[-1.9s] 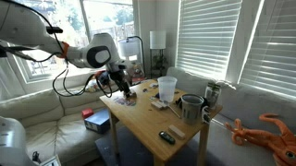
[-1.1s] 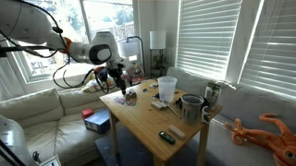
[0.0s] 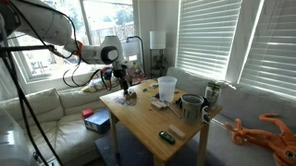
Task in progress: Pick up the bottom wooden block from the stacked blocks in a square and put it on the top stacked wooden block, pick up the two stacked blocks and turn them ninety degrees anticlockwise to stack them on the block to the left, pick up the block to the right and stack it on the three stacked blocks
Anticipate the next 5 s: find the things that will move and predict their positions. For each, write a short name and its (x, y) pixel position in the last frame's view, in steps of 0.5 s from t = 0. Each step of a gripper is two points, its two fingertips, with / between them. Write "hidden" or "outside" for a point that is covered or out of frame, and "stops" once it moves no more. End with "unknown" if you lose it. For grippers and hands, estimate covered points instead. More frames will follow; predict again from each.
wooden block: (128, 95) (128, 95) (128, 95) (128, 95) (128, 95) (128, 95) (128, 95) (128, 92) (129, 89) (131, 90) (132, 90)
gripper: (127, 94)/(123, 88) (128, 93)/(124, 88) (128, 94)/(124, 88) (128, 94)/(124, 89) (129, 94)/(125, 89) (129, 94)/(125, 89) (129, 95)/(126, 91) (129, 93)/(126, 89) (131, 91)/(128, 86) (133, 91)/(130, 86) (134, 91)/(130, 87)

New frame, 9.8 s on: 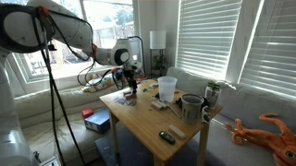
wooden block: (133, 91) (133, 91) (133, 91) (132, 89) (131, 87) (129, 85) (130, 85) (129, 88) stops
wooden block: (133, 93) (133, 93) (133, 93) (132, 92) (131, 89) (129, 87) (130, 87) (129, 90) stops
gripper: (135, 93)/(131, 87) (135, 94)/(131, 88) (135, 94)/(131, 89) (135, 92)/(130, 88) (134, 89)/(127, 87) (133, 88)/(124, 88) (135, 87)/(126, 87) (135, 89)/(125, 90) stops

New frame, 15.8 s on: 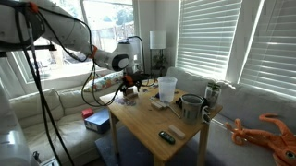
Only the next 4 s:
wooden block: (131, 96) (133, 96) (133, 95) (131, 91) (129, 86) stops
gripper: (138, 92)/(126, 95) (139, 92)/(127, 96) (138, 92)/(129, 96) (138, 91)/(128, 94) (136, 85)/(126, 88) (133, 84)/(122, 87) stops

